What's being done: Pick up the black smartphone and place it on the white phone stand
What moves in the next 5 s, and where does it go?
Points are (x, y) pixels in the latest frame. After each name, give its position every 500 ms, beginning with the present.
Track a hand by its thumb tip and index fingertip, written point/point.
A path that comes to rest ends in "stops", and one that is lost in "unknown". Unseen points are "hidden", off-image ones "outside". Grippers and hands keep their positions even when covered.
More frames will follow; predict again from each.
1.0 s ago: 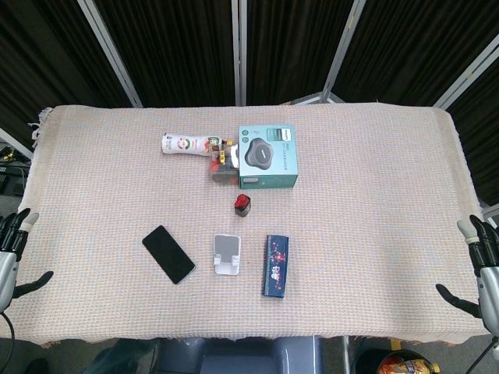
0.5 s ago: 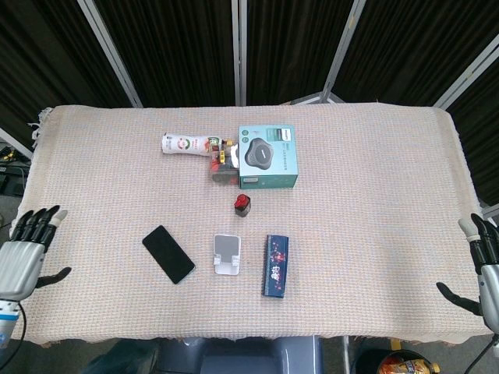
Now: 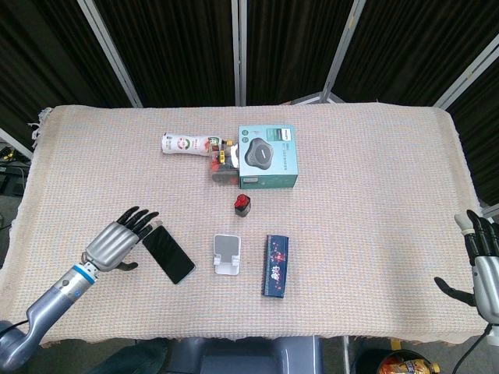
black smartphone: (168, 254) (168, 254) (168, 254) (167, 254) (171, 243) (193, 223) (212, 228) (220, 232) (224, 235) (227, 238) (228, 238)
left robot hand: (136, 265)/(161, 223) (149, 270)/(174, 242) (155, 268)/(180, 243) (156, 268)/(183, 244) (159, 257)/(183, 235) (180, 230)/(206, 216) (196, 231)/(222, 221) (203, 235)/(231, 225) (208, 236)/(236, 227) (212, 239)/(241, 229) (212, 240)/(249, 231)
right robot hand: (436, 279)/(457, 216) (441, 277)/(463, 215) (442, 277)/(464, 214) (443, 277)/(466, 214) (444, 278)/(467, 215) (447, 279)/(474, 216) (450, 280)/(478, 215) (452, 279)/(481, 215) (453, 279)/(483, 215) stops

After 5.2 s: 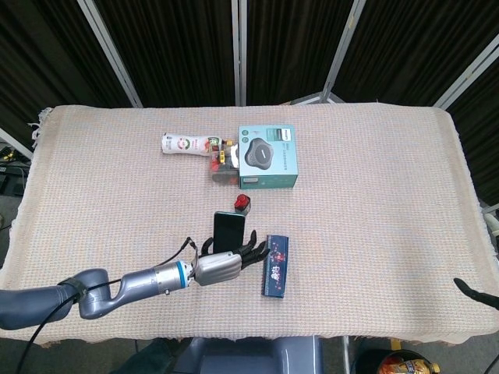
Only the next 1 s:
left robot hand: (211, 239)/(254, 231) (182, 224)/(220, 200) (99, 240)/(101, 192)
right robot hand: (455, 279)/(486, 215) (451, 282)/(480, 217) (443, 282)/(469, 217)

